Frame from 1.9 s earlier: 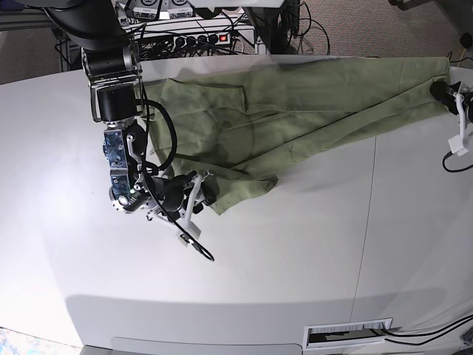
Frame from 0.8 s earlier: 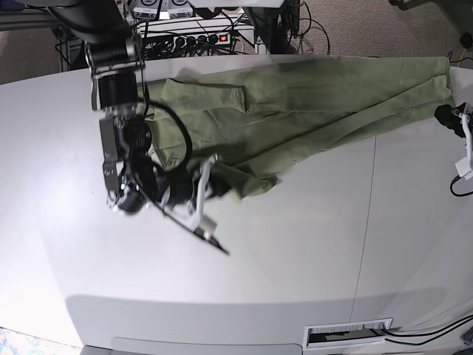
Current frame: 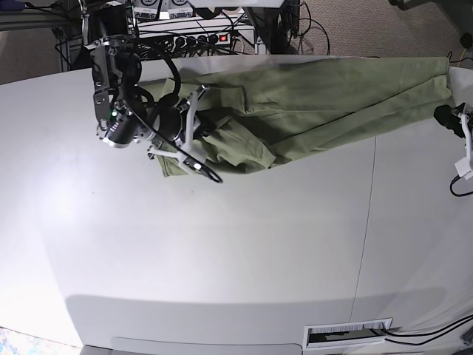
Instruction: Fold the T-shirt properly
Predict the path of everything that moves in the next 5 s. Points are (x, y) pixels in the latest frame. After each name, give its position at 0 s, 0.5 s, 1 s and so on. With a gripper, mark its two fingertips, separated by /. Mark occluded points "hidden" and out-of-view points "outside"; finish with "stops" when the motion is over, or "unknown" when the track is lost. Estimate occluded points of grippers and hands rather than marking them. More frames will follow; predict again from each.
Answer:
olive green T-shirt: (281, 115) (281, 115) (281, 115) (281, 115) (274, 123) (265, 128) (263, 129) (262, 129) (259, 129) (273, 141) (266, 155)
robot's left gripper: (439, 120)/(434, 117) (438, 120)/(434, 117) (443, 118)/(437, 115) (462, 106)/(451, 102) outside/(464, 97) (459, 103)/(448, 100) (439, 103)/(429, 101) (423, 99)/(416, 99) (406, 101)/(405, 101) (426, 153)/(425, 153) (402, 161)/(400, 161)
robot's right gripper: (206, 121)/(205, 122) (226, 125)/(214, 138) (223, 144)/(222, 144) (209, 144)/(208, 144) (203, 147)/(202, 147) (186, 158)/(185, 159) (186, 158)/(185, 159) (186, 159)/(185, 159) (184, 160)/(184, 160) (204, 157)/(204, 158) (211, 166)/(210, 166)

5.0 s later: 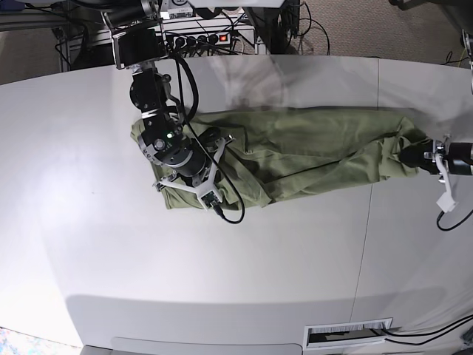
olive green T-shirt: (266, 155) (253, 156) (245, 157) (244, 158) (246, 151) (245, 147) (239, 147) (232, 146) stops
robot's left gripper: (402, 161)/(400, 161) (361, 182)/(360, 181) (303, 172)/(302, 170) (290, 177)/(284, 166) (311, 154)/(311, 153) (313, 146)/(312, 145) (315, 150)/(314, 149) (308, 149)/(307, 148) stops
robot's right gripper: (211, 166)/(210, 166) (211, 166)/(210, 167) (211, 166)/(211, 167) (211, 166)/(210, 167) (204, 162)/(204, 162) (187, 163)/(180, 167) (166, 148)/(155, 153) (124, 141)/(108, 145) (134, 137)/(118, 140) (149, 137)/(135, 139) (159, 136)/(144, 137)

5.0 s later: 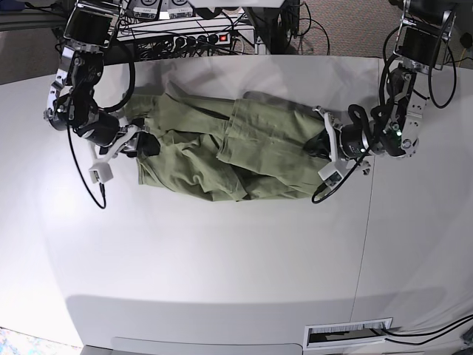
olive green T-shirt: (229, 146) (231, 146) (229, 152) (246, 153) (262, 154) (275, 154) (287, 154) (300, 155) (317, 157) (323, 160) (326, 159)
robot's left gripper: (307, 149)/(307, 148) (307, 148)/(306, 147) (301, 143)/(300, 142) (285, 129)/(285, 129) (284, 129)/(284, 129) (299, 136)/(299, 136) (300, 136)/(299, 135) (318, 145)/(310, 138) (356, 155)/(348, 147) (391, 170)/(382, 162) (381, 149)/(372, 142)
robot's right gripper: (159, 136)/(144, 137) (170, 135)/(166, 136) (169, 159)/(168, 160) (246, 188)/(244, 189) (287, 173)/(285, 175) (291, 155)/(290, 156) (328, 143)/(327, 144) (335, 143)/(334, 144) (335, 145)/(334, 147) (338, 157)/(337, 158) (368, 141)/(367, 143)

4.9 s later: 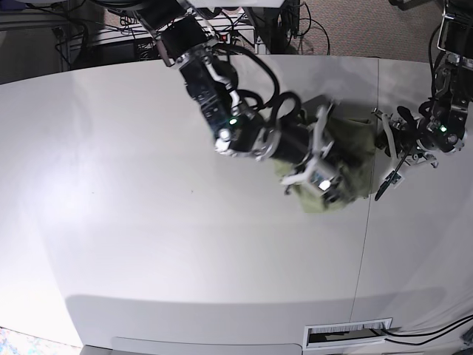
olive green T-shirt: (327, 159) (326, 159) (324, 158) (321, 157) (320, 157) (320, 157) (323, 157) (328, 155) (334, 153) (337, 151) (338, 150)
robot's left gripper: (383, 151)/(374, 144) (380, 148)/(371, 141) (380, 148)/(371, 142) (380, 149)/(371, 142) (380, 149)/(371, 142) (380, 149)/(371, 142) (380, 149)/(371, 142) (380, 149)/(371, 142) (379, 149)/(370, 142) (387, 155)/(378, 147) (424, 178)/(414, 171)
robot's right gripper: (357, 153)/(356, 155) (359, 147)/(353, 158) (369, 158)/(363, 172) (322, 154)/(314, 166) (249, 145)/(240, 154) (254, 155)/(246, 162) (274, 162)/(267, 169) (293, 164)/(293, 164) (354, 137)/(353, 138) (351, 118)/(351, 119) (355, 110)/(355, 111)

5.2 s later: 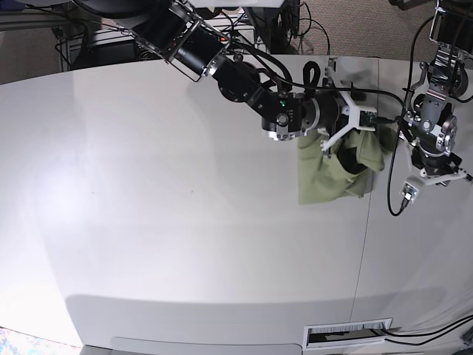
olive green T-shirt: (338, 149) (339, 151) (339, 151) (339, 151) (339, 151) (340, 150) (350, 155) (350, 159) (356, 163) (362, 164) (369, 165)
robot's left gripper: (436, 184)/(427, 178) (457, 195)/(447, 190) (429, 207)/(417, 203) (392, 200)/(378, 194) (365, 159)/(352, 153) (341, 147)/(340, 146) (367, 159)/(366, 159) (390, 176)/(389, 176) (415, 190)/(415, 190) (416, 195)/(416, 194) (410, 139)/(409, 139)
robot's right gripper: (357, 96)/(356, 112) (345, 163)/(338, 179) (307, 184)/(307, 184) (304, 208)/(303, 209) (312, 218)/(311, 218) (324, 206)/(323, 207) (321, 202)/(320, 203) (305, 178)/(305, 179) (306, 175)/(306, 175) (328, 202)/(328, 203) (336, 207)/(335, 207)

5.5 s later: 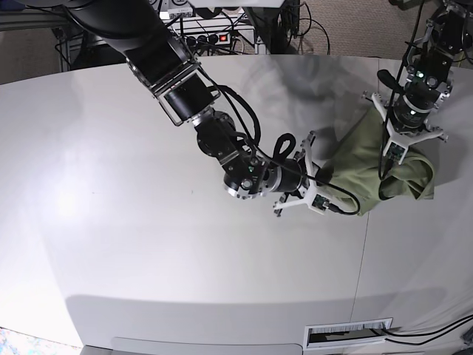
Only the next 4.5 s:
olive green T-shirt: (375, 166) (373, 170) (368, 173) (367, 169) stops
robot's left gripper: (390, 147)/(389, 146) (399, 149)/(398, 149) (392, 172)/(391, 171) (427, 171)/(426, 171) (438, 135)/(437, 134) (427, 123)/(426, 122) (428, 120)/(428, 120) (412, 82)/(411, 82) (402, 55)/(401, 55) (398, 30)/(397, 30)
robot's right gripper: (325, 173)/(325, 173) (328, 146)/(328, 147) (345, 127)/(344, 128) (350, 144)/(350, 145) (351, 136)/(351, 137) (301, 176)/(301, 177) (258, 146)/(258, 147) (222, 123)/(221, 123) (194, 79)/(193, 80) (170, 28)/(169, 29)

